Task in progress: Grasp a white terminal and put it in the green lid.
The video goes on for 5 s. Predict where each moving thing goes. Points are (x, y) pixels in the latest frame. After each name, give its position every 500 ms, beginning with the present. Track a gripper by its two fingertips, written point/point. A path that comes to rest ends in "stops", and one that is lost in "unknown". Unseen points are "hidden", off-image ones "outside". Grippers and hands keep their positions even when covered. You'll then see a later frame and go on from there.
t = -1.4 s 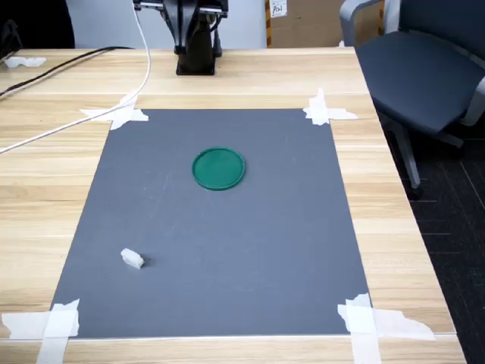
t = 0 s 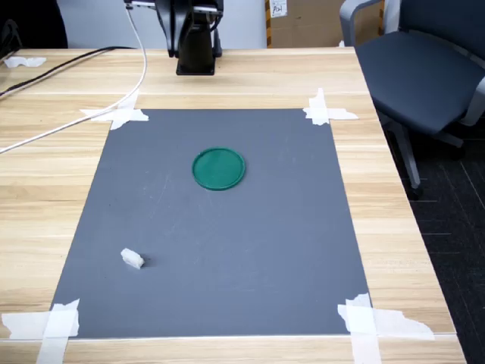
gripper: (175, 57)/(175, 57) (158, 81)/(158, 81) (156, 122)/(156, 122) (159, 146)/(129, 154) (143, 175)/(92, 193) (152, 190)/(106, 219) (151, 219)/(104, 249) (153, 233)/(112, 263) (155, 241)/(117, 270) (143, 253)/(129, 263) (130, 250)/(123, 254)

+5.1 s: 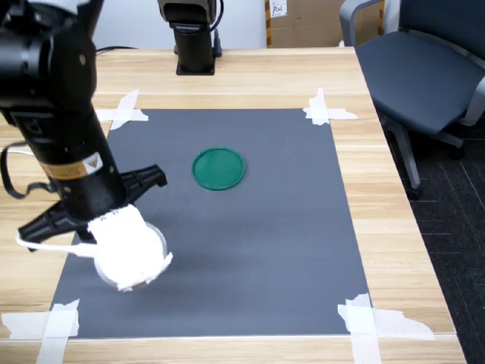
white terminal: hidden hidden hidden (192, 121) (216, 123) (216, 142) (221, 148) (224, 154) stops
gripper: (126, 245)/(118, 250) (142, 193)/(134, 197) (168, 146)/(162, 150) (193, 120)/(189, 124) (215, 122)/(211, 126) (214, 139)/(210, 143) (222, 139)/(207, 155) (236, 107)/(219, 125) (222, 112)/(208, 127) (227, 117)/(213, 130) (220, 96)/(216, 96)

